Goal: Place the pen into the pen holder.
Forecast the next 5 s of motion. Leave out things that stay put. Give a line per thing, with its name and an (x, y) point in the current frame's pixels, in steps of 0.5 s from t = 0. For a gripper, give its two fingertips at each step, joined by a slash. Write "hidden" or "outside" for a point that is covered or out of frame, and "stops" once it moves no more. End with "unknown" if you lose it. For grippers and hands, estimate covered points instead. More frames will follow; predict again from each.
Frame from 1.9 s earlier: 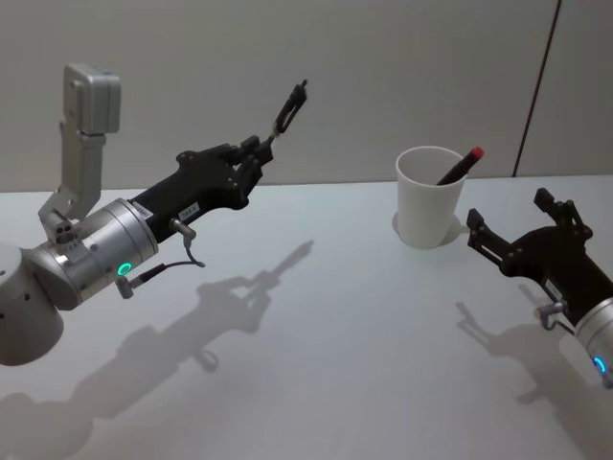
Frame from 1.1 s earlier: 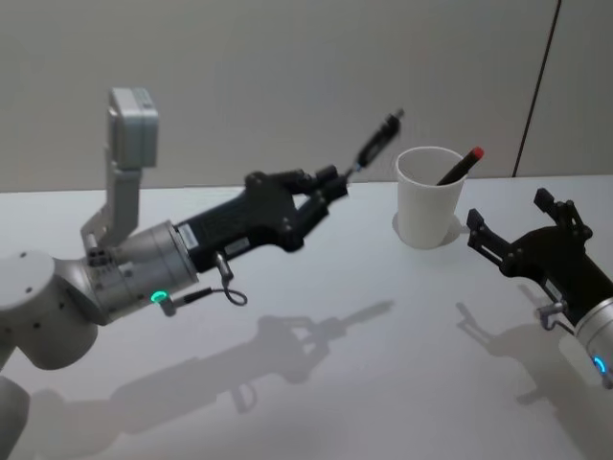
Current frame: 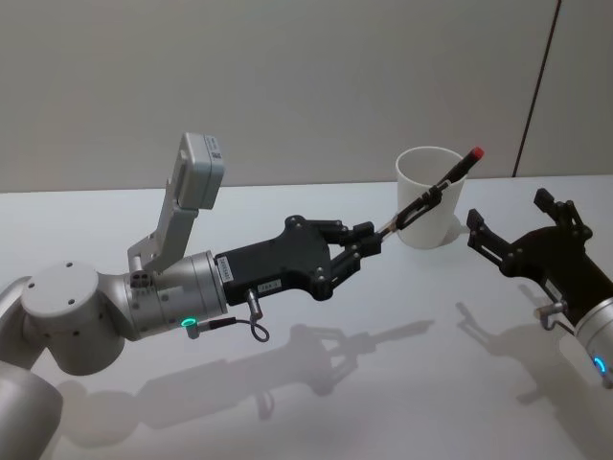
robot's right gripper: (471, 213)/(536, 192) (461, 218)/(523, 196) (460, 239)/(515, 217) (459, 252)/(502, 233) (447, 243)/(486, 230) (433, 229)/(473, 226) (407, 227)/(447, 227) (393, 221)/(431, 225) (381, 209)/(419, 214) (373, 201)/(411, 207) (372, 199)/(409, 206)

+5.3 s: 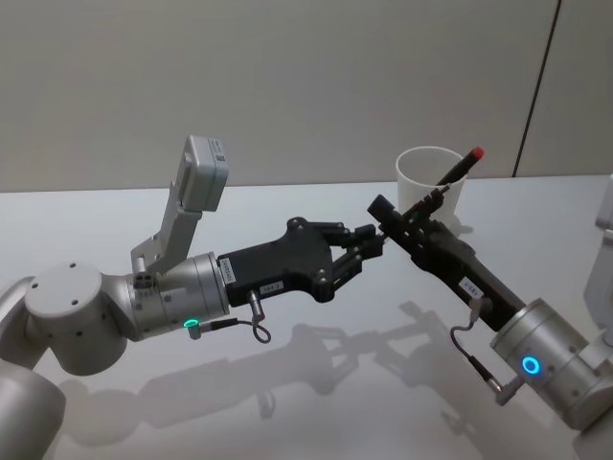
black ballpoint pen: (388, 233) (388, 233) (388, 233) (388, 233) (389, 234) (394, 239) (399, 244) (411, 240) (463, 215) (502, 181) (503, 132)
robot's left gripper: (374, 236)/(379, 244) (374, 236)/(379, 244) (374, 236)/(379, 244) (374, 236)/(379, 244) (374, 237)/(379, 244) (374, 235)/(380, 245) (371, 223)/(391, 256) (364, 214)/(396, 267) stops
robot's right gripper: (375, 199)/(412, 206) (386, 200)/(421, 208) (390, 202)/(425, 209) (397, 202)/(419, 207) (407, 206)/(414, 207) (408, 206)/(414, 208) (408, 207)/(414, 208) (414, 204)/(420, 205) (475, 179)/(482, 180) (513, 149)/(523, 148) (508, 99)/(519, 96)

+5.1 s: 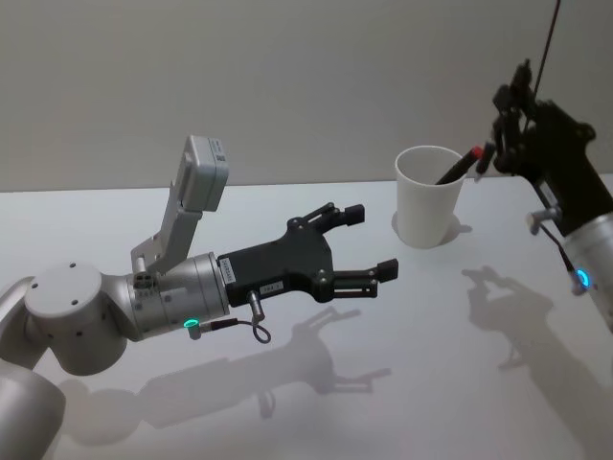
black ballpoint pen: (503, 122) (481, 101) (459, 109) (437, 134) (419, 162) (415, 194) (415, 200) stops
robot's left gripper: (364, 214)/(396, 267) (364, 214)/(396, 267) (364, 214)/(396, 267) (364, 214)/(396, 267) (364, 214)/(396, 267) (364, 214)/(396, 267) (364, 214)/(396, 267) (364, 214)/(396, 267) (362, 213)/(395, 265) (349, 204)/(388, 252) (328, 193)/(375, 236)
robot's right gripper: (503, 88)/(515, 85) (478, 62)/(490, 59) (452, 68)/(463, 65) (430, 92)/(441, 89) (413, 103)/(437, 97) (398, 106)/(449, 93) (408, 93)/(470, 79) (441, 85)/(507, 73) (473, 92)/(541, 83) (475, 134)/(542, 121) (473, 190)/(539, 171)

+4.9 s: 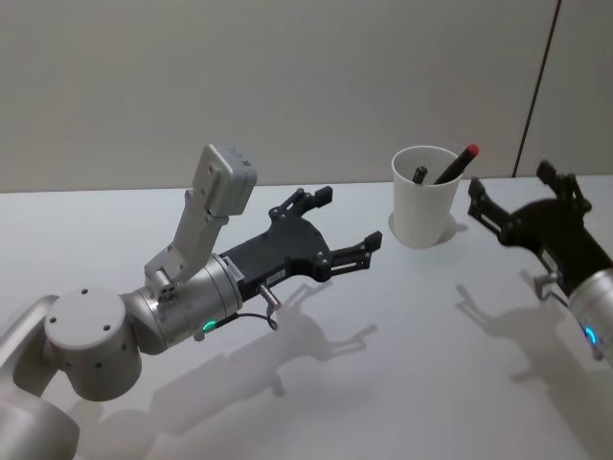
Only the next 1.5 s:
robot's left gripper: (332, 195)/(378, 239) (308, 184)/(360, 223) (281, 172)/(338, 207) (257, 162)/(318, 194)
robot's right gripper: (473, 181)/(539, 163) (471, 213)/(536, 192) stops

